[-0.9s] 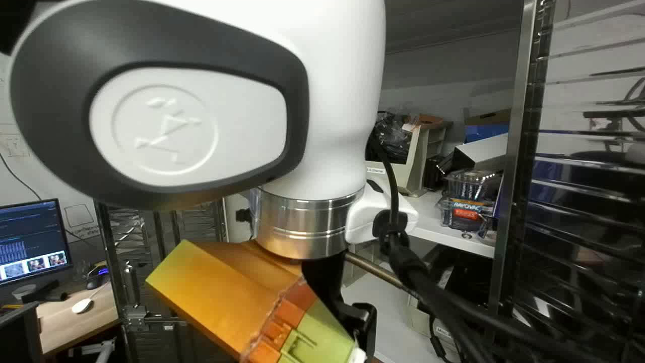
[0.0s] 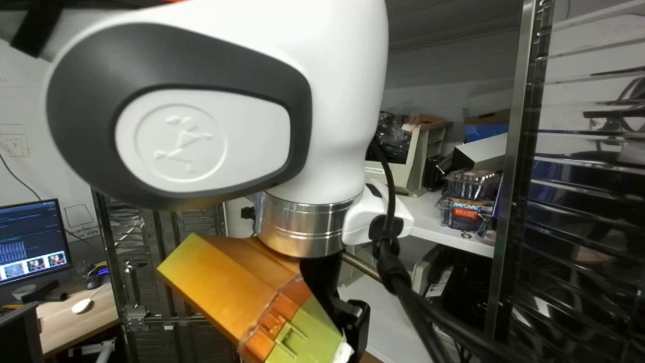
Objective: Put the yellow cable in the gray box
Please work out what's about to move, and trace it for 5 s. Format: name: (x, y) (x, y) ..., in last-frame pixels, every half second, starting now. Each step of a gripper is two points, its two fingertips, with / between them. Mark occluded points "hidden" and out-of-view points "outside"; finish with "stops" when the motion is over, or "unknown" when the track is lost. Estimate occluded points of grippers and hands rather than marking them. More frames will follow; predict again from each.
yellow cable: hidden (363, 199) (363, 199) (363, 199) (363, 199) (366, 201) (353, 207) (351, 207) (353, 208) (384, 164) (387, 124)
gripper: outside/(267, 324) (344, 299)/(300, 267) (374, 227)/(339, 207) (383, 206)/(352, 190) (392, 216)/(361, 201) (391, 217)/(373, 210) (387, 215)/(383, 214) (385, 215)/(383, 213) (378, 208)/(376, 206) (402, 147)/(399, 145) (412, 86)/(409, 86)

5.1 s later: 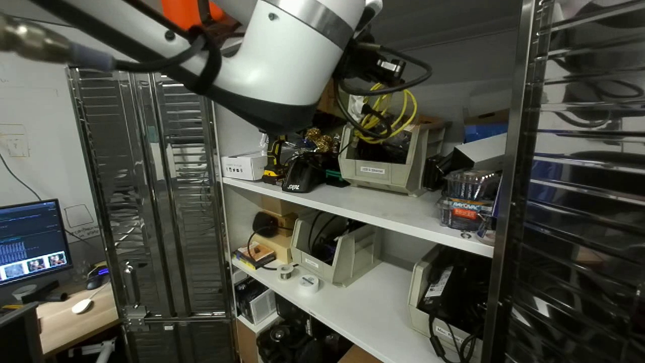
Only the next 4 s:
yellow cable: (385, 114) (364, 130) (374, 123) (391, 124) (398, 132) (397, 138) stops
gripper: (399, 88)/(396, 87) (375, 103)/(373, 103) (393, 95)/(391, 95) (416, 88)/(414, 89) (424, 107)/(414, 107) (409, 122)/(385, 120) (390, 147)/(362, 143) (342, 199)/(315, 191) (325, 210)/(292, 197)

